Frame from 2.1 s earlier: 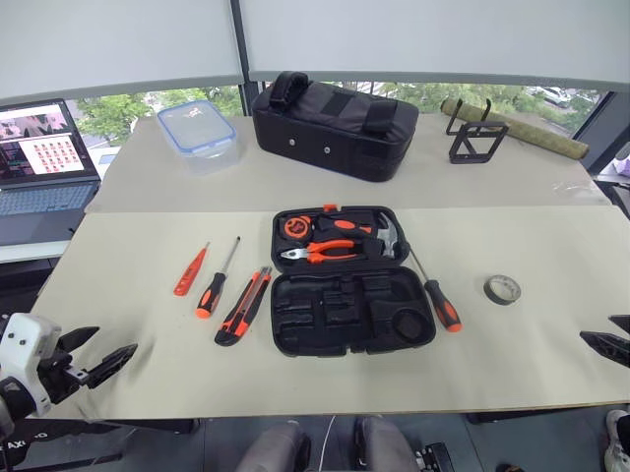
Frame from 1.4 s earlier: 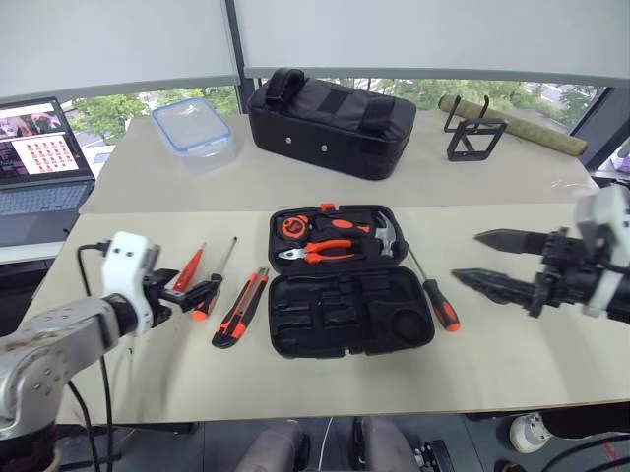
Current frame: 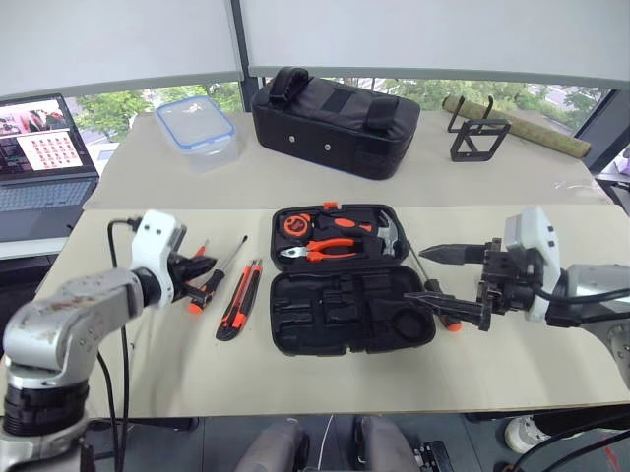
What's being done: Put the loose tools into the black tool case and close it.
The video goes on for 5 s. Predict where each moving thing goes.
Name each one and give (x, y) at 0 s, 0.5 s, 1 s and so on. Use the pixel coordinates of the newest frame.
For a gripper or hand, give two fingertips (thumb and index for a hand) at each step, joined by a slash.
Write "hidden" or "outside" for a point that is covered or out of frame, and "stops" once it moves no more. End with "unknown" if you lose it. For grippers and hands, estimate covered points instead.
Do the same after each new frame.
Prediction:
black tool case: (350, 281) (345, 279) (345, 279) (347, 279) (349, 278) (349, 277) (346, 275) (348, 273) (348, 272) (340, 272) (338, 272)
small black and orange screwdriver: (215, 279) (207, 281) (207, 281) (250, 276) (303, 269) (330, 278) (324, 277) (329, 275) (330, 275) (320, 275) (318, 276)
large black and orange screwdriver: (436, 292) (431, 289) (431, 289) (433, 289) (434, 289) (435, 289) (435, 289) (438, 290) (436, 289) (430, 286) (416, 281)
orange voltage tester: (190, 268) (181, 271) (181, 271) (184, 270) (187, 269) (187, 269) (188, 268) hidden hidden (182, 271) (177, 273)
left gripper: (209, 298)/(217, 261) (212, 281)/(246, 247) (225, 274)/(192, 257) (248, 282)/(226, 269) (282, 282)/(273, 269) (303, 288)/(302, 275) (317, 274)/(318, 263) (329, 269)/(330, 262) (333, 274)/(330, 253) (321, 281)/(313, 236) (299, 297)/(296, 251)
right gripper: (404, 296)/(418, 254) (419, 299)/(440, 262) (414, 299)/(436, 260) (411, 305)/(429, 263) (411, 313)/(426, 268) (411, 318)/(426, 271) (411, 321)/(427, 275) (413, 314)/(435, 273) (423, 305)/(452, 276) (433, 300)/(462, 288) (422, 294)/(437, 284)

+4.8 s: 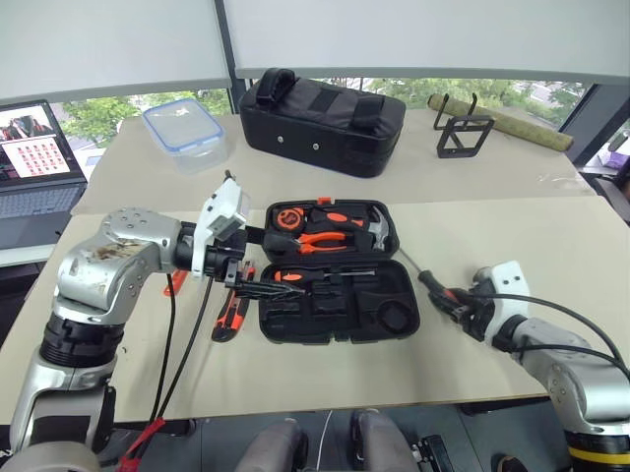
large black and orange screwdriver: (430, 283) (394, 277) (363, 281) (358, 285) (350, 286) (351, 287) (357, 287) stops
orange voltage tester: (179, 272) (174, 274) (175, 273) (175, 273) (172, 275) (175, 273) (183, 267) (182, 262) (231, 259) (303, 297) (307, 297)
left gripper: (305, 292)/(300, 246) (289, 305)/(289, 259) (274, 319)/(276, 272) (273, 319)/(275, 271) (273, 311)/(272, 265) (193, 300)/(166, 275) (161, 288)/(129, 279) (178, 272)/(163, 267) (227, 266)/(222, 260) (285, 301)/(283, 292) (291, 305)/(291, 289)
right gripper: (430, 296)/(450, 290) (411, 291)/(419, 275) (380, 286)/(381, 268) (363, 272)/(365, 258) (349, 281)/(351, 274) (362, 282)/(363, 262) (365, 299)/(365, 259) (363, 303)/(369, 256) (377, 319)/(386, 273) (383, 328)/(395, 281) (381, 326)/(394, 280)

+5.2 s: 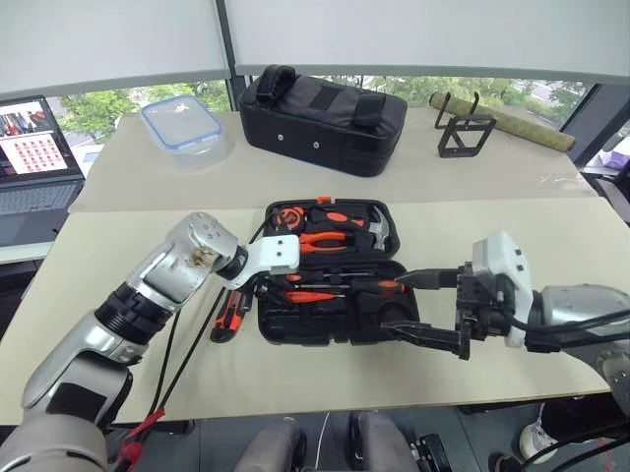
orange and black utility knife: (233, 302) (235, 300) (235, 300) (237, 299) (240, 298) (240, 298) (239, 299) (235, 301) (243, 290) (241, 263) (239, 235)
left gripper: (293, 307)/(294, 288) (296, 304)/(290, 289) (303, 299)/(300, 294) (306, 298)/(303, 293) (313, 291)/(311, 287) (320, 280)/(318, 276) (306, 281)/(304, 277) (263, 283)/(254, 276) (214, 298)/(181, 281) (223, 279)/(202, 259) (233, 260)/(223, 237)
right gripper: (380, 325)/(394, 279) (379, 321)/(392, 277) (378, 322)/(392, 278) (378, 323)/(391, 279) (377, 326)/(390, 282) (376, 326)/(389, 283) (374, 323)/(387, 281) (372, 316)/(382, 274) (374, 318)/(377, 273) (381, 326)/(386, 280) (388, 333)/(396, 287)

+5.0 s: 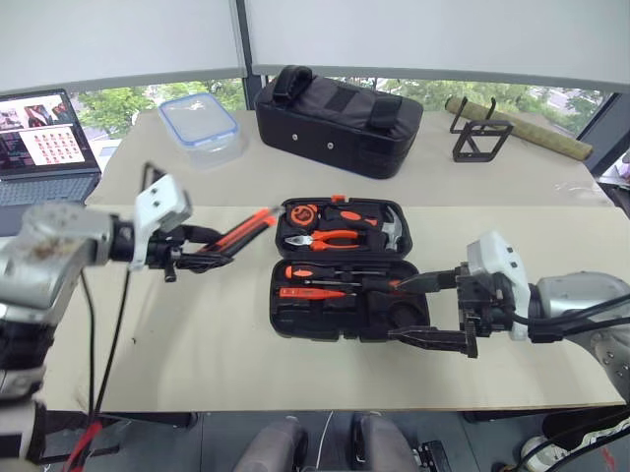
orange and black utility knife: (239, 235) (318, 312) (323, 319) (322, 320) (324, 320) (328, 320) (331, 319) (326, 319) stops
black tape roll: hidden hidden hidden hidden hidden hidden hidden (498, 285) (479, 283) (427, 280) (406, 309)
left gripper: (233, 260)/(223, 237) (299, 330)/(303, 298) (310, 340)/(315, 296) (297, 311)/(298, 305) (312, 316)/(313, 311) (336, 315)/(338, 310) (327, 303)/(327, 282) (299, 288)/(296, 241) (291, 301)/(289, 250) (286, 310)/(285, 259) (285, 312)/(283, 262)
right gripper: (388, 333)/(396, 287) (385, 330)/(396, 284) (386, 325)/(400, 281) (385, 326)/(400, 283) (385, 327)/(400, 284) (387, 330)/(401, 287) (418, 328)/(437, 290) (462, 308)/(491, 284) (448, 297)/(473, 282) (415, 292)/(419, 285) (394, 325)/(400, 311)

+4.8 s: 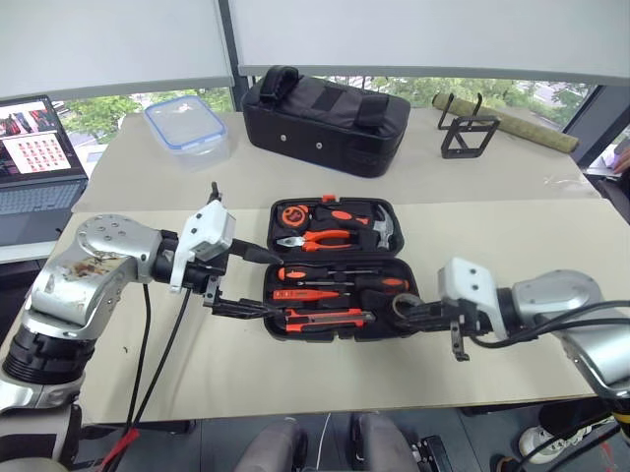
black tool case: (340, 269) (340, 269) (340, 269) (340, 269) (340, 269) (340, 272) (340, 284) (340, 288) (338, 287) (336, 284) (335, 261)
small black and orange screwdriver: (322, 273) (322, 273) (322, 273) (322, 273) (322, 273) (322, 276) (320, 288) (321, 292) (318, 292) (315, 290) (316, 274)
large black and orange screwdriver: (357, 284) (357, 284) (357, 284) (357, 284) (357, 284) (358, 287) (359, 299) (359, 303) (357, 301) (355, 299) (353, 284)
orange voltage tester: (307, 294) (307, 294) (307, 294) (307, 294) (307, 294) (307, 297) (306, 312) (307, 317) (304, 317) (302, 315) (302, 296)
orange and black utility knife: (322, 320) (322, 320) (322, 320) (322, 320) (322, 320) (322, 323) (323, 339) (324, 345) (321, 344) (318, 342) (318, 322)
black tape roll: (408, 309) (404, 310) (402, 308) (400, 311) (398, 314) (398, 318) (402, 332) (404, 336) (401, 334) (398, 333) (395, 315)
left gripper: (286, 313)/(283, 262) (282, 310)/(282, 262) (283, 306)/(282, 258) (268, 299)/(267, 267) (252, 291)/(251, 277) (256, 295)/(255, 291) (262, 315)/(261, 311) (254, 277)/(245, 270) (267, 247)/(251, 240) (271, 240)/(263, 241) (265, 217)/(260, 218)
right gripper: (398, 323)/(405, 312) (388, 328)/(394, 311) (390, 337)/(392, 301) (405, 315)/(407, 291) (420, 293)/(422, 282) (423, 289)/(425, 286) (422, 321)/(424, 317) (419, 281)/(429, 270) (396, 236)/(415, 227) (383, 227)/(396, 227) (393, 208)/(398, 207)
human hand: (617, 173)/(612, 169) (607, 169)/(600, 164) (612, 170)/(607, 166) outside outside (608, 181)/(599, 178) (611, 198)/(596, 186) (611, 204)/(595, 190) (606, 198)/(591, 185) (602, 195)/(588, 183) (600, 192)/(586, 179)

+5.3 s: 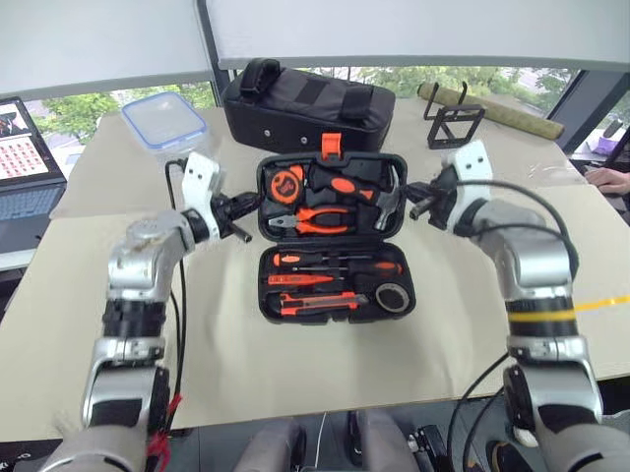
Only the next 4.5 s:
black tool case: (335, 239) (338, 259) (339, 271) (339, 275) (338, 275) (335, 274) (334, 250) (331, 260) (317, 296) (319, 288)
small black and orange screwdriver: (317, 259) (319, 274) (320, 279) (321, 278) (320, 278) (318, 278) (318, 266) (314, 278) (300, 310) (304, 302)
large black and orange screwdriver: (352, 268) (354, 286) (355, 292) (356, 291) (356, 291) (354, 291) (355, 277) (351, 291) (337, 327) (342, 316)
orange voltage tester: (303, 279) (303, 296) (303, 301) (304, 300) (304, 299) (301, 299) (302, 288) (297, 301) (278, 332) (282, 322)
orange and black utility knife: (318, 303) (318, 321) (318, 326) (319, 326) (318, 325) (315, 325) (316, 313) (311, 328) (291, 363) (296, 350)
black tape roll: (392, 298) (394, 318) (394, 326) (396, 325) (395, 324) (392, 325) (393, 309) (390, 324) (373, 368) (380, 351)
left gripper: (264, 198)/(259, 195) (233, 264)/(215, 249) (225, 289)/(198, 267) (259, 249)/(234, 237) (278, 228)/(262, 228) (275, 225)/(270, 230) (266, 210)/(261, 210) (256, 219)/(251, 216) (241, 246)/(236, 243) (243, 244)/(238, 240)
right gripper: (403, 192)/(406, 187) (420, 264)/(438, 236) (423, 294)/(453, 256) (400, 250)/(430, 231) (386, 227)/(404, 224) (391, 222)/(397, 225) (398, 194)/(403, 193) (401, 205)/(406, 201) (399, 249)/(404, 244) (399, 241)/(404, 235)
human hand: (598, 189)/(585, 176) (602, 195)/(589, 184) (606, 200)/(592, 189) (608, 199)/(594, 188) (606, 196)/(592, 185) (603, 194)/(588, 183) (601, 191)/(587, 179) (598, 191)/(583, 179) (586, 189)/(573, 178) (596, 193)/(583, 183)

